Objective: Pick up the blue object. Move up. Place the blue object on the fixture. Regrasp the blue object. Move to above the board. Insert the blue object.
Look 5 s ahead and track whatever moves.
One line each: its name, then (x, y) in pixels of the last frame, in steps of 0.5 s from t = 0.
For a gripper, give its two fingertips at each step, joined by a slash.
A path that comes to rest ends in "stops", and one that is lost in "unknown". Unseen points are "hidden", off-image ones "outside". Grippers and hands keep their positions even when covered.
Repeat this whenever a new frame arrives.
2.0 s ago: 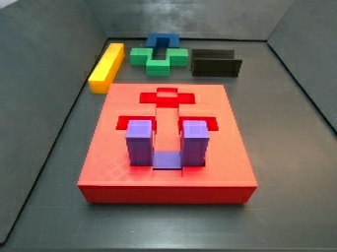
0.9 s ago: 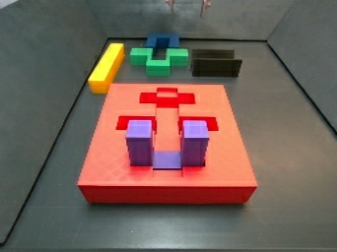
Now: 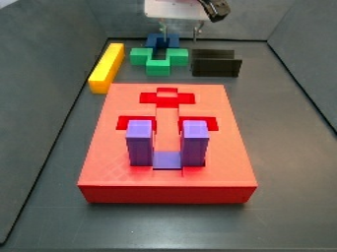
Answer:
blue U-shaped block: (163, 42) (163, 42) (166, 42) (166, 41) (167, 40) (168, 35) (170, 31) (179, 23) (195, 18) (213, 18) (228, 19)
gripper: (194, 41)/(166, 40) (191, 49)/(164, 47) (182, 50)/(170, 49) (182, 50)/(170, 50) (184, 49)/(172, 49) (186, 50)/(174, 49) (187, 35)/(175, 34) (197, 28)/(184, 28) (216, 17)/(201, 18) (237, 14)/(221, 16) (255, 10)/(238, 14)

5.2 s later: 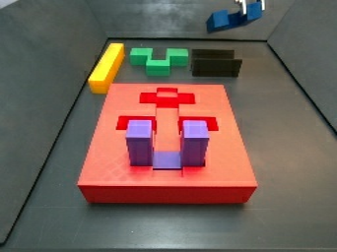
blue U-shaped block: (234, 19) (229, 30) (225, 40) (221, 46) (219, 54) stops
gripper: (261, 9)/(244, 13) (260, 25)/(244, 28) (251, 31)/(234, 33) (246, 38)/(229, 40) (243, 48)/(227, 49) (254, 47)/(218, 50) (258, 37)/(222, 39) (268, 15)/(232, 12) (274, 4)/outside (275, 5)/outside (257, 34)/(223, 22)

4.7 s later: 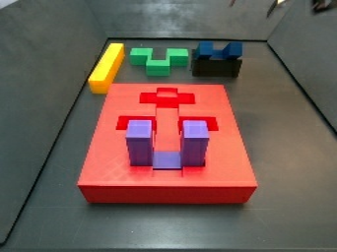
gripper: (269, 13)/(233, 2) (260, 35)/(225, 24) (274, 15)/(232, 14) (276, 19)/(235, 22) (268, 31)/(232, 36) (258, 37)/(223, 43) (253, 41)/(220, 48) (249, 46)/(216, 53) (250, 49)/(217, 55) (243, 50)/(222, 53) (241, 48)/(226, 50)

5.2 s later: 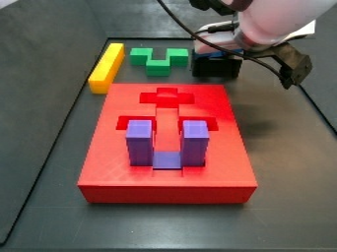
blue U-shaped block: (217, 48) (215, 45) hidden hidden hidden hidden hidden hidden (175, 5) (187, 28) (184, 42)
gripper: (240, 48)/(225, 50) (239, 46)/(223, 49) (242, 35)/(226, 37) outside outside outside outside outside outside (228, 9)/(199, 9) (218, 25)/(193, 25)

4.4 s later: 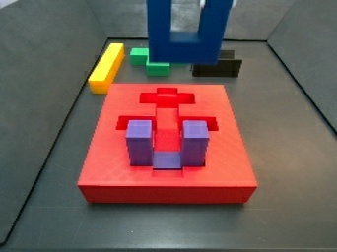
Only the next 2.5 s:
blue U-shaped block: (188, 25) (185, 39) (182, 54) (176, 64) (164, 70) (164, 74)
gripper: outside (219, 22)/(194, 21) (217, 39)/(192, 38) (213, 54)/(190, 54) (193, 60)/(170, 60) (201, 59)/(179, 60)

